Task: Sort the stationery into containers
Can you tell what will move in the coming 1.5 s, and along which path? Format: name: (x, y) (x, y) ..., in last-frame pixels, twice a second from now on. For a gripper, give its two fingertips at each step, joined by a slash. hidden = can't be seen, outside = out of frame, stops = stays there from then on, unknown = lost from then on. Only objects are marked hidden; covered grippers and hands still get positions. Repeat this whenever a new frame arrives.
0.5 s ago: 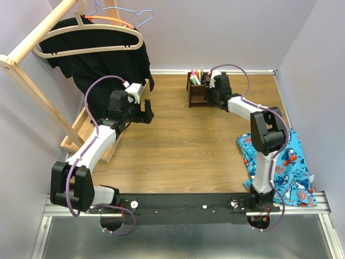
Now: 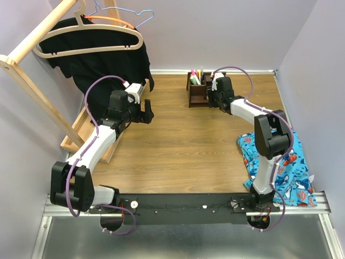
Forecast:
robot's left gripper: (137, 111)/(153, 114) (140, 111)/(156, 115) (150, 101)/(165, 107) (158, 101)/(173, 109)
robot's right gripper: (210, 102)/(215, 101) (215, 107)/(230, 105) (233, 111)/(251, 113) (237, 111)/(255, 113)

